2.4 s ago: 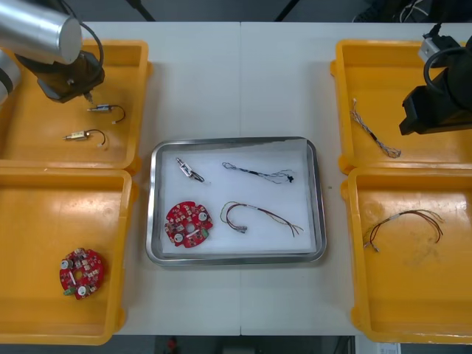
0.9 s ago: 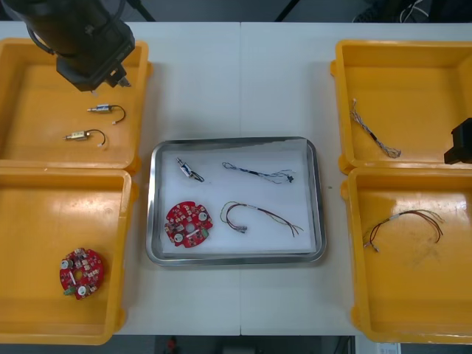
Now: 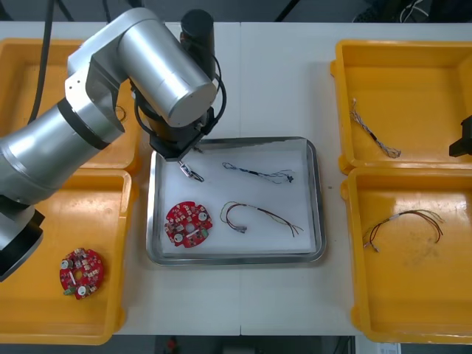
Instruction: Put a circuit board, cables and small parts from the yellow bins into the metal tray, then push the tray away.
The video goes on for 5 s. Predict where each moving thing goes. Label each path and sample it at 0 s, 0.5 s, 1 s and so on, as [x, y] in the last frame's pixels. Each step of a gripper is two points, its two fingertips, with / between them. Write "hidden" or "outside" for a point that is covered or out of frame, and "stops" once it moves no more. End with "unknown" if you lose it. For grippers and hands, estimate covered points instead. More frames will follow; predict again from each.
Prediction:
small metal motor with black lead: [193, 148] [198, 153] [203, 157] stops
left gripper: [187, 151]/[195, 144] [193, 156]/[200, 148] [199, 161]/[205, 153] [190, 160]/[199, 150] [124, 133]/[148, 118] [78, 127]/[107, 110] [62, 152]/[80, 139] [46, 177]/[53, 168] [36, 192]/[37, 185] stops
right gripper: [451, 156]/[450, 148] [447, 156]/[447, 149] [444, 157]/[444, 150] [433, 159]/[432, 151] [389, 163]/[385, 156] [346, 179]/[342, 171] [306, 211]/[304, 203] [266, 243]/[265, 235] [242, 264]/[242, 255] [241, 267]/[241, 256] [239, 268]/[239, 259]

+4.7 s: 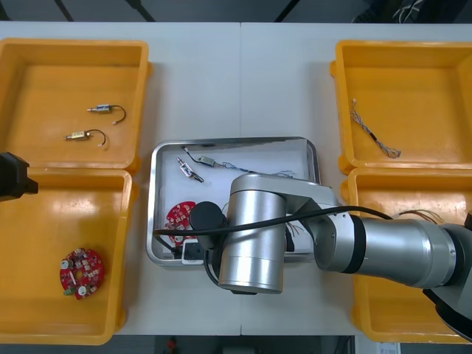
small metal motor with black lead: [204, 159] [206, 160] [208, 158] [210, 147] [211, 118] [212, 88] [217, 66] [220, 45] [217, 32] stops
metal tray: [236, 201] [236, 203] [236, 201] [238, 189] [239, 156] [240, 124] [243, 99] [245, 75] [241, 61] stops
right gripper: [240, 268]/[240, 257] [239, 268]/[239, 260] [238, 265]/[238, 259] [241, 252]/[241, 246] [241, 216]/[241, 209] [242, 179]/[242, 173] [244, 151]/[244, 145] [245, 125]/[245, 118] [242, 109]/[242, 102] stops

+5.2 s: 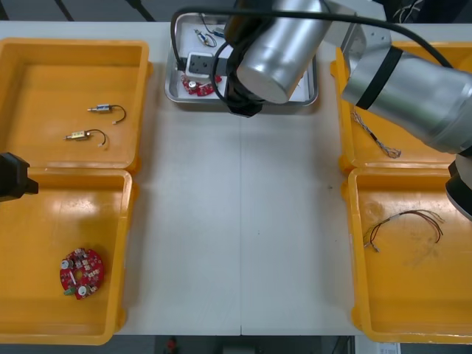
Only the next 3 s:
right gripper: [243, 109]/[243, 100] [287, 109]/[283, 102] [370, 131]/[366, 124] [440, 154]/[439, 144] [452, 178]/[450, 168] [455, 190]/[454, 181] [454, 191]/[453, 182]

